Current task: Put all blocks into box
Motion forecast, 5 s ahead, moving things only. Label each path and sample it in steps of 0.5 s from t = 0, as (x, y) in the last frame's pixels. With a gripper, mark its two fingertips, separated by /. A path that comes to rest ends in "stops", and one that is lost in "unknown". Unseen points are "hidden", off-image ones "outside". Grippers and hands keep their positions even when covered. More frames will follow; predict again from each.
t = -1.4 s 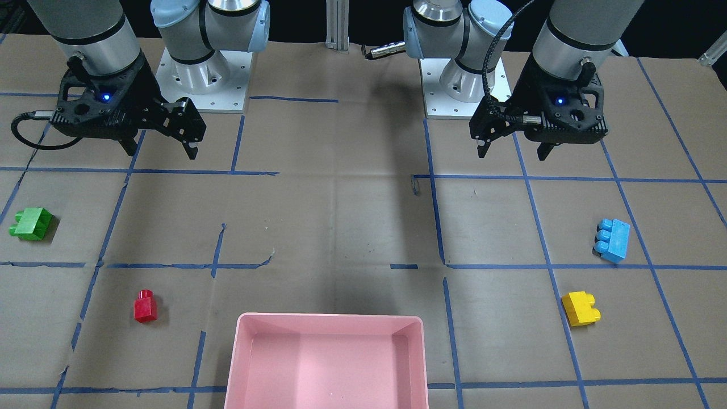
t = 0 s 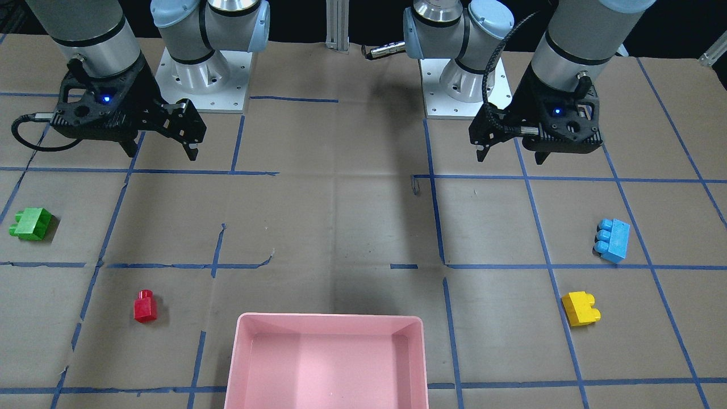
green block: (32, 224) (32, 224) (32, 224) (32, 224) (32, 224) (32, 224) (32, 224) (32, 224) (32, 224) (19, 231) (4, 238)
robot's left gripper: (534, 162)/(481, 159) (608, 170)/(557, 167) (684, 161)/(638, 155) (681, 171)/(637, 158) (663, 199)/(623, 184) (652, 232)/(614, 219) (642, 251)/(603, 237) (626, 250)/(589, 237) (626, 252)/(589, 239) (617, 250)/(593, 241) (631, 245)/(605, 237)
robot's right gripper: (194, 158)/(138, 155) (189, 161)/(134, 159) (122, 170)/(66, 171) (31, 165)/outside (12, 179)/outside (22, 197)/outside (36, 206)/outside (44, 216)/(2, 223) (46, 218)/(7, 225) (42, 222)/(14, 226) (4, 240)/outside

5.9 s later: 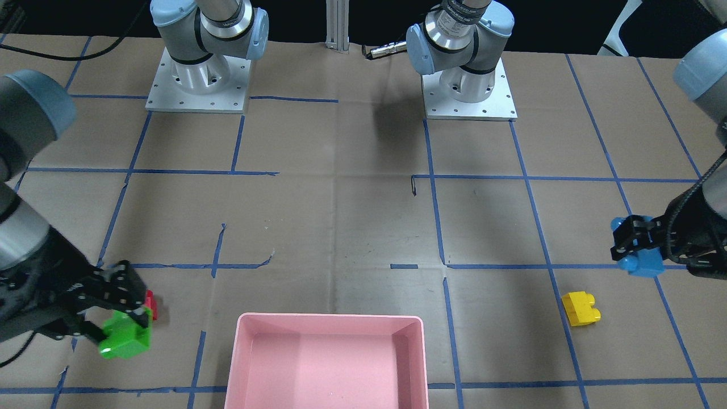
green block: (125, 335) (180, 341) (236, 346) (291, 352) stops
blue block: (637, 245) (569, 277) (500, 308) (432, 339) (402, 356) (374, 372) (352, 384) stops
robot's left gripper: (645, 260)/(611, 256) (563, 285)/(529, 287) (520, 310)/(486, 313) (450, 348)/(413, 353) (388, 357)/(353, 363) (371, 371)/(333, 377) (386, 373)/(330, 383) (478, 359)/(423, 373) (592, 311)/(544, 323) (631, 283)/(587, 291) (634, 291)/(590, 294)
robot's right gripper: (145, 325)/(106, 341) (261, 341)/(228, 355) (286, 338)/(243, 356) (271, 339)/(220, 358) (165, 343)/(104, 357) (162, 304)/(109, 312) (166, 297)/(118, 303) (168, 307)/(121, 312) (170, 312)/(124, 317) (172, 309)/(129, 314) (159, 309)/(129, 312)

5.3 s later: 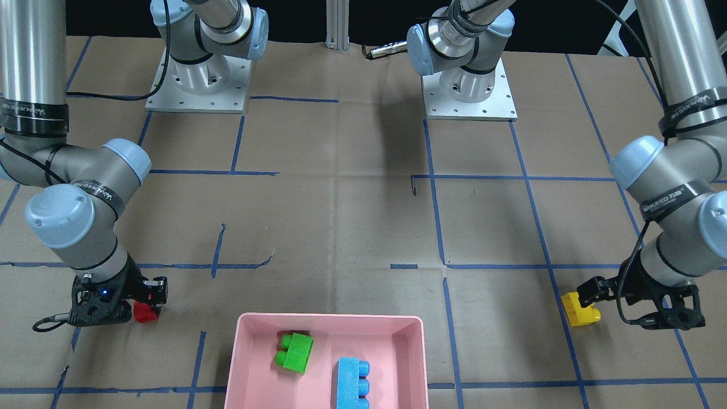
red block: (145, 307) (124, 318) (103, 329) (158, 364) (219, 386) (255, 391) (291, 395) (307, 396) stops
yellow block: (580, 308) (580, 308) (580, 308) (576, 305) (573, 305) (572, 309) (571, 312) (515, 334) (415, 371) (371, 391) (380, 394)
robot's left gripper: (622, 303)/(580, 304) (600, 314)/(560, 312) (592, 311)/(554, 309) (584, 307)/(557, 306) (591, 298)/(565, 297) (620, 296)/(591, 295) (620, 305)/(587, 306) (501, 330)/(466, 336) (407, 372)/(373, 380) (396, 393)/(351, 404) (417, 379)/(362, 391)
robot's right gripper: (159, 309)/(131, 312) (156, 307)/(139, 309) (128, 322)/(108, 325) (146, 356)/(123, 363) (282, 396)/(262, 405) (333, 387)/(301, 398) (336, 377)/(286, 392) (266, 345)/(209, 359) (219, 233)/(159, 242) (226, 153)/(171, 159) (226, 133)/(171, 132)

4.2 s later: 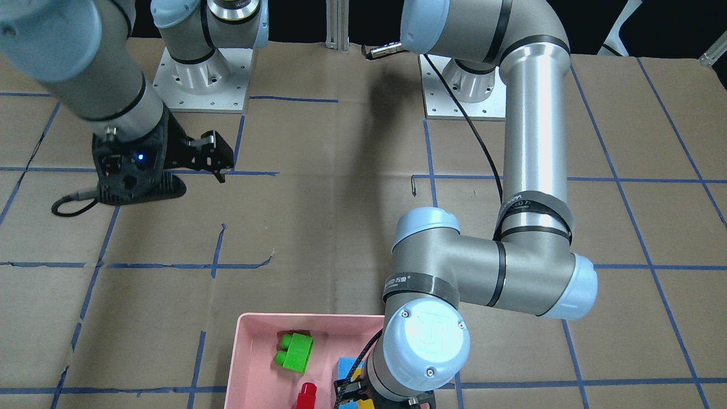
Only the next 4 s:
yellow block: (367, 389) (376, 392) (384, 396) (391, 399) stops
robot's left gripper: (392, 385)/(358, 394) (402, 391)/(349, 404) (462, 348)/(403, 355) (533, 225)/(474, 225) (514, 164)/(462, 163) (514, 161)/(461, 158) (521, 160)/(468, 157) stops
robot's right gripper: (222, 182)/(164, 190) (227, 144)/(172, 146) (226, 127)/(173, 126) (225, 126)/(172, 124) (223, 124)/(169, 121) (216, 122)/(163, 117) (210, 122)/(157, 117) stops

